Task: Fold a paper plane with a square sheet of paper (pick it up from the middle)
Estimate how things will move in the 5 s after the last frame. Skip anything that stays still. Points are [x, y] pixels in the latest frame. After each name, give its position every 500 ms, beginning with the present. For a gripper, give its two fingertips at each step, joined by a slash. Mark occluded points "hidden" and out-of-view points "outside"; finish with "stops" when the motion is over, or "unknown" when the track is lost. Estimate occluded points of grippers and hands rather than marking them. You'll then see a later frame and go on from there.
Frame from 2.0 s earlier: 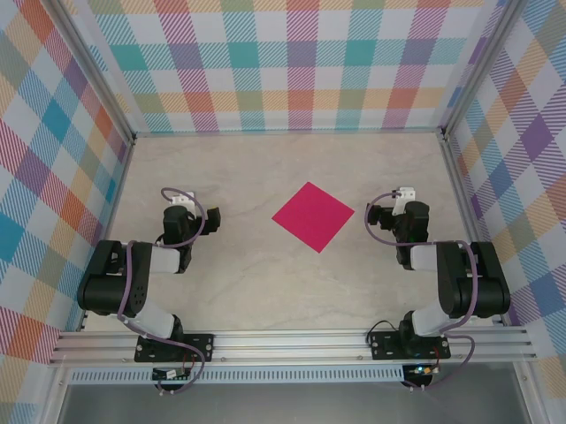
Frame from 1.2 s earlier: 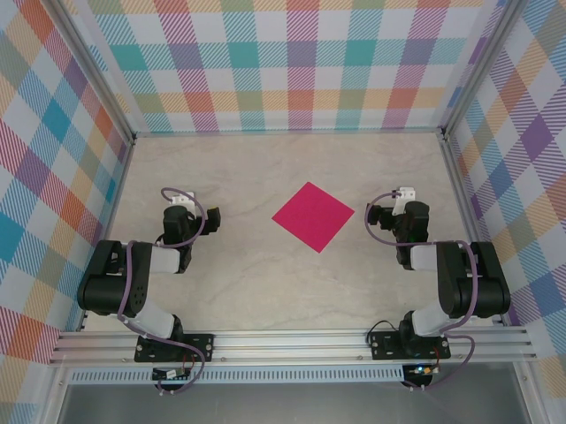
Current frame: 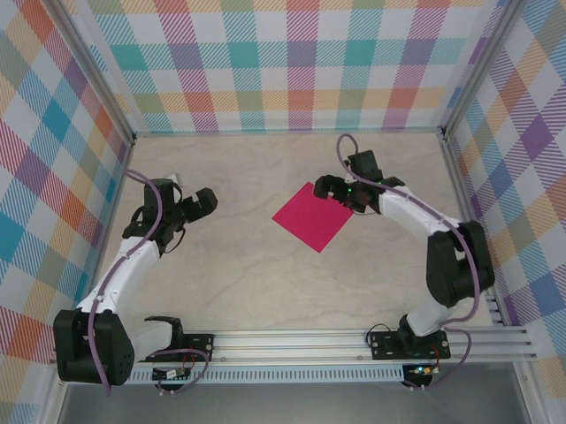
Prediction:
red square paper sheet: [313, 216] [313, 216] [325, 241] [333, 252] [333, 252] [333, 252] [333, 252] [322, 248] [308, 243] [294, 238] [300, 243]
robot's left gripper: [184, 209]/[210, 197] [181, 208]/[208, 196] [183, 209]/[209, 197] [183, 210]/[210, 198] [184, 212]/[210, 199] [185, 213]/[211, 201] [185, 215]/[212, 203] [186, 216]/[213, 204] [206, 224]/[230, 213] [243, 236]/[259, 231] [274, 237]/[283, 234]
robot's right gripper: [319, 191]/[345, 200] [303, 201]/[328, 212] [315, 243]/[343, 257] [322, 236]/[354, 244] [321, 249]/[349, 254] [317, 248]/[345, 252] [319, 249]/[345, 253] [322, 250]/[344, 253] [310, 237]/[319, 240] [297, 233]/[302, 236] [306, 241]/[312, 244]

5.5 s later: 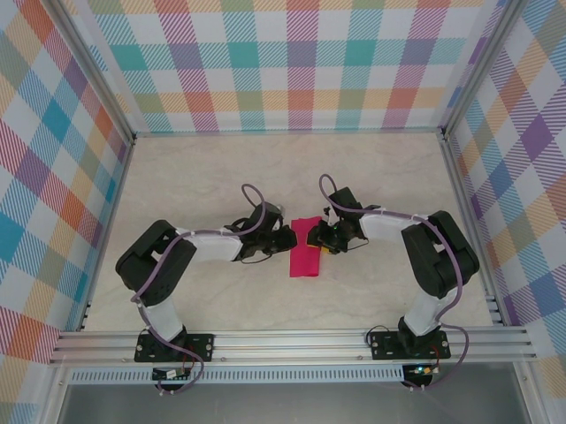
robot's left gripper: [294, 242]/[296, 241] [299, 245]/[299, 245] [305, 241]/[305, 241] [296, 231]/[299, 230] [291, 230]/[296, 229] [294, 240]/[297, 239] [295, 241]/[297, 241] [299, 240]/[301, 239] stops

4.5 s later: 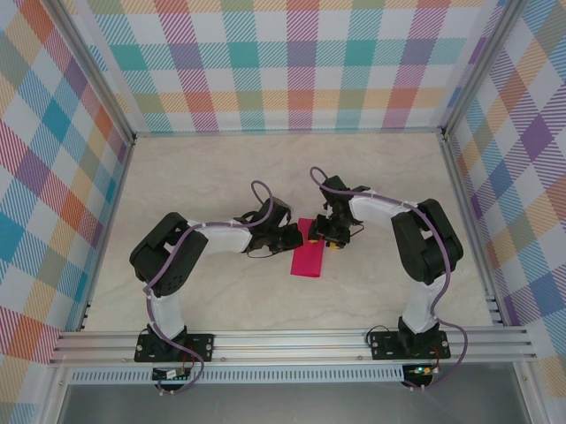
robot's right gripper: [313, 244]/[328, 248] [313, 245]/[328, 249] [311, 240]/[327, 245] [313, 232]/[319, 234] [310, 246]/[314, 248] [318, 251]/[321, 253] [316, 254]/[317, 254] [318, 262]/[319, 263] [318, 272]/[319, 273] [320, 275]/[321, 276] [313, 239]/[314, 240]

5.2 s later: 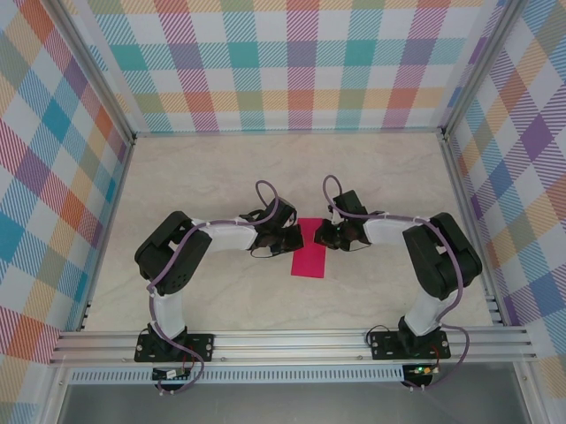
robot's left gripper: [299, 245]/[299, 245] [299, 245]/[299, 245] [300, 245]/[300, 245] [299, 245]/[299, 245] [300, 245]/[300, 245] [299, 245]/[299, 245] [299, 245]/[299, 245] [300, 245]/[300, 245] [292, 245]/[293, 245] [287, 239]/[288, 239] [282, 243]/[285, 242]
robot's right gripper: [316, 240]/[317, 241] [315, 236]/[317, 236] [318, 230]/[319, 231] [319, 222]/[320, 223] [318, 215]/[320, 216] [320, 223]/[321, 224] [321, 212]/[323, 213] [319, 236]/[321, 238] [310, 242]/[312, 243] [300, 237]/[303, 238] [310, 237]/[314, 239]

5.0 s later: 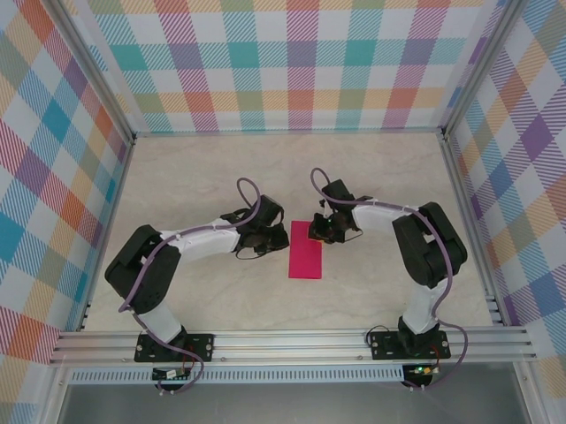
robot's left gripper: [282, 243]/[285, 242] [282, 238]/[284, 238] [296, 235]/[296, 235] [303, 234]/[303, 234] [306, 233]/[306, 233] [304, 234]/[304, 234] [304, 233]/[304, 233] [307, 235]/[308, 235] [308, 240]/[309, 240] stops
robot's right gripper: [310, 238]/[314, 239] [297, 235]/[301, 236] [305, 236]/[307, 237] [308, 244]/[309, 245] [309, 245]/[310, 245] [310, 248]/[310, 248] [311, 249]/[312, 250] [311, 255]/[312, 256] [311, 256]/[313, 257] [315, 268]/[317, 269] [318, 265]/[320, 265]

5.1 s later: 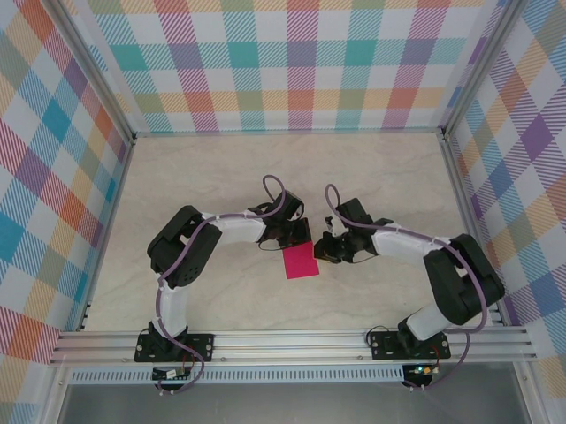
red square paper sheet: [297, 247] [297, 247] [298, 247] [300, 248] [304, 250] [308, 252] stops
robot's left gripper: [308, 240]/[308, 240] [308, 240]/[308, 240] [309, 239]/[309, 239] [289, 232]/[291, 232] [292, 238]/[294, 237] [314, 263]/[315, 263] [315, 269]/[315, 269] stops
robot's right gripper: [314, 257]/[316, 258] [312, 262]/[314, 263] [320, 258]/[322, 259] [301, 231]/[302, 232] [305, 233]/[307, 233] [320, 239]/[321, 239] [320, 252]/[320, 252] [321, 251]/[321, 251] [327, 241]/[327, 241] [331, 230]/[331, 230] [338, 214]/[338, 214]

